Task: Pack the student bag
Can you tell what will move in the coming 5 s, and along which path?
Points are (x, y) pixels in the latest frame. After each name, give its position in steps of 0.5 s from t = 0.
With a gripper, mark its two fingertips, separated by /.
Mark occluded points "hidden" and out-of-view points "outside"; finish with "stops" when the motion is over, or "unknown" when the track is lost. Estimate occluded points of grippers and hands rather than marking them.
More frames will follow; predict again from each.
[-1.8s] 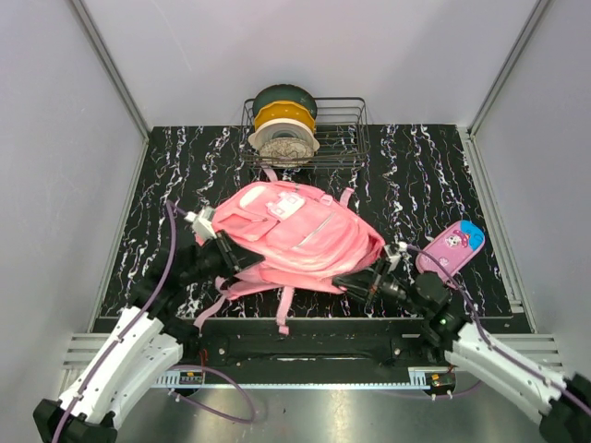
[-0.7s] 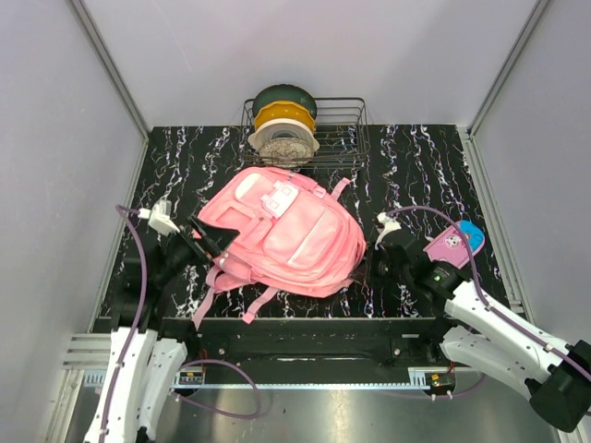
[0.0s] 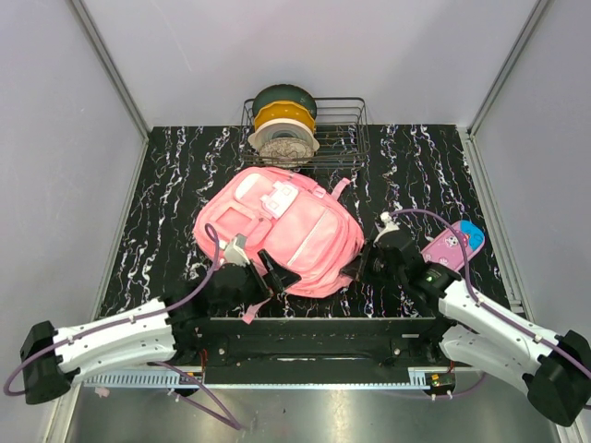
pink backpack: (280, 232) (281, 231) (266, 230) (254, 239) (249, 245) (243, 248) (263, 253) (294, 258) (302, 259) stops
robot's left gripper: (279, 287)/(298, 276) (289, 274)/(289, 274) (253, 267)/(253, 267) (236, 274)/(236, 274) (226, 281)/(226, 281) (211, 285)/(211, 285) (220, 287)/(220, 287) (237, 279)/(240, 277) (258, 287)/(283, 275) (261, 292)/(284, 278) (250, 292)/(274, 278)
robot's right gripper: (342, 271)/(342, 271) (343, 269)/(343, 269) (334, 268)/(334, 268) (330, 273)/(330, 273) (331, 272)/(331, 272) (331, 260)/(331, 260) (345, 259)/(345, 259) (385, 268)/(385, 268) (380, 272)/(380, 272) (377, 270)/(377, 270) (375, 270)/(375, 270)

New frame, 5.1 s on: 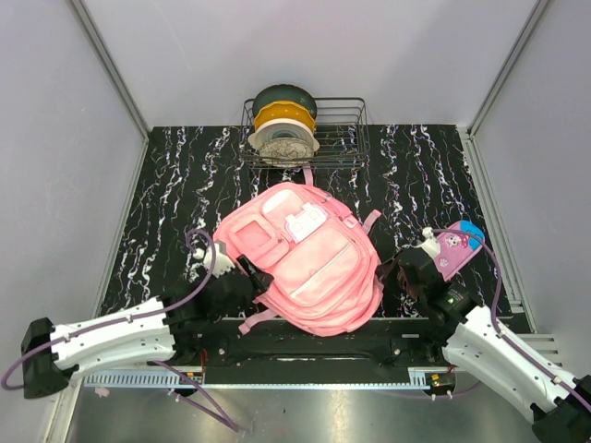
pink backpack: (302, 259) (297, 243) (303, 240) (303, 240) (302, 239) (300, 238) (283, 240) (276, 240) (273, 239) (276, 237) (299, 240)
robot's left gripper: (255, 286)/(271, 276) (251, 248)/(253, 247) (243, 230)/(269, 228) (241, 272)/(262, 264) (271, 291)/(285, 284) (265, 273)/(266, 273) (237, 271)/(237, 271) (236, 275)/(237, 275) (236, 278)/(236, 277) (237, 280)/(258, 269) (257, 278)/(281, 269)
robot's right gripper: (375, 270)/(375, 270) (361, 267)/(361, 267) (355, 274)/(355, 274) (355, 274)/(355, 274) (356, 272)/(356, 272) (361, 269)/(361, 269) (355, 264)/(355, 264) (353, 255)/(353, 255) (351, 237)/(351, 237) (355, 234)/(355, 234) (374, 253)/(374, 253)

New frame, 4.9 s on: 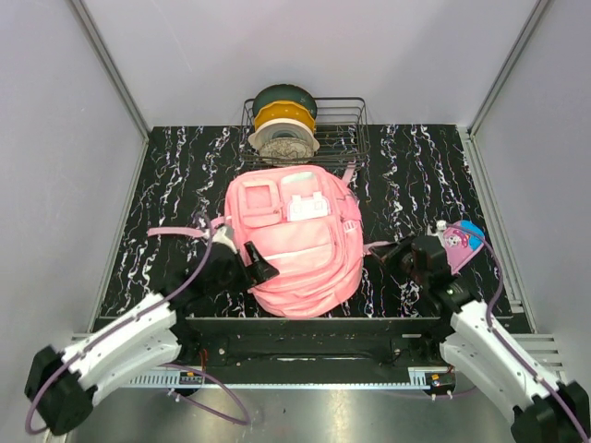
pink backpack: (296, 240) (319, 236) (319, 236) (319, 236) (310, 237) (298, 237) (290, 237) stops
robot's left gripper: (255, 281)/(277, 271) (264, 250)/(290, 245) (245, 278)/(267, 269) (279, 290)/(290, 286) (258, 275)/(258, 274) (246, 281)/(247, 281) (243, 282)/(243, 282) (242, 282)/(243, 282) (247, 282)/(247, 282) (219, 265)/(248, 260) (234, 247)/(265, 246)
robot's right gripper: (371, 249)/(371, 249) (374, 267)/(374, 267) (367, 265)/(367, 265) (368, 262)/(368, 262) (372, 260)/(372, 260) (367, 254)/(367, 254) (367, 246)/(367, 246) (368, 236)/(369, 239) (368, 229)/(377, 239) (353, 237)/(364, 246) (347, 237)/(355, 241)

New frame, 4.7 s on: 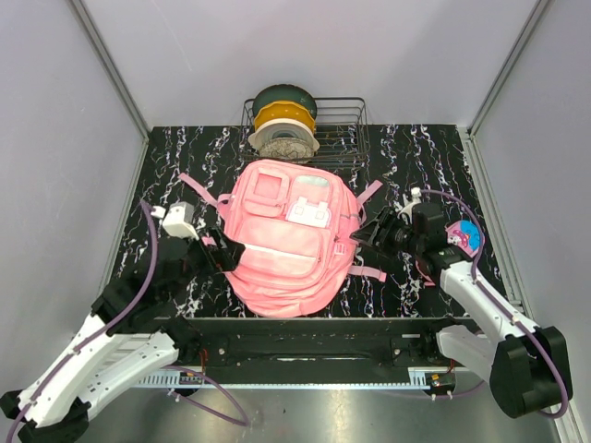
robot's left gripper: (213, 249)/(244, 245) (240, 251)/(270, 251) (244, 261)/(272, 260) (246, 263)/(273, 262) (246, 265)/(273, 264) (230, 267)/(258, 258) (228, 238)/(258, 236) (235, 230)/(264, 230) (295, 272)/(325, 273) (266, 275)/(293, 271) (235, 283)/(262, 275)
robot's right gripper: (352, 236)/(362, 243) (342, 235)/(350, 239) (339, 231)/(346, 237) (337, 232)/(339, 234) (339, 238)/(339, 238) (332, 264)/(334, 265) (328, 262)/(339, 265) (341, 220)/(357, 229) (347, 206)/(367, 221) (339, 202)/(360, 211) (348, 204)/(348, 204)

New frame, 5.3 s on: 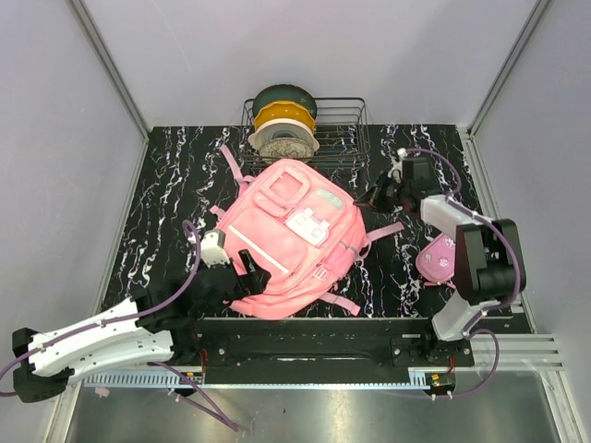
pink backpack: (287, 238) (308, 237) (317, 237) (317, 237) (317, 237) (317, 236) (317, 232) stops
robot's left gripper: (240, 279)/(268, 273) (259, 269)/(291, 267) (318, 277)/(349, 282) (344, 285)/(370, 287) (330, 288)/(355, 288) (328, 285)/(346, 283) (321, 284)/(345, 282) (308, 275)/(329, 273) (306, 274)/(326, 274) (325, 252)/(350, 251) (318, 266)/(340, 265)
robot's right gripper: (358, 203)/(358, 203) (396, 232)/(396, 232) (396, 233)/(396, 233) stops

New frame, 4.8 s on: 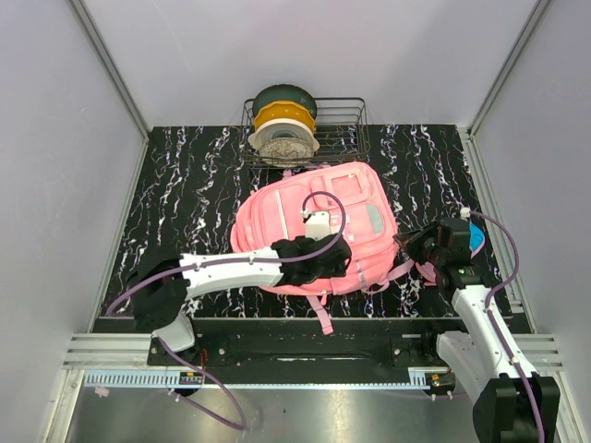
pink backpack: (317, 231) (317, 231) (317, 231) (317, 231) (316, 231) (314, 231) (314, 231) (317, 233) (322, 234) (329, 235) (335, 235)
robot's left gripper: (317, 265)/(340, 264) (322, 276)/(338, 275) (322, 278)/(336, 277) (324, 274)/(325, 274) (322, 271)/(322, 271) (309, 270)/(309, 270) (273, 278)/(273, 278) (271, 281)/(272, 281) (310, 289)/(310, 289) (328, 285)/(328, 285) (329, 285)/(329, 285)
robot's right gripper: (396, 237)/(396, 237) (396, 238)/(396, 238) (396, 238)/(396, 238) (396, 238)/(396, 238) (396, 237)/(396, 237) (394, 237)/(394, 237) (394, 235)/(394, 235) (386, 203)/(398, 214) (370, 235)/(378, 250) (359, 250)/(364, 263) (355, 252)/(361, 264)

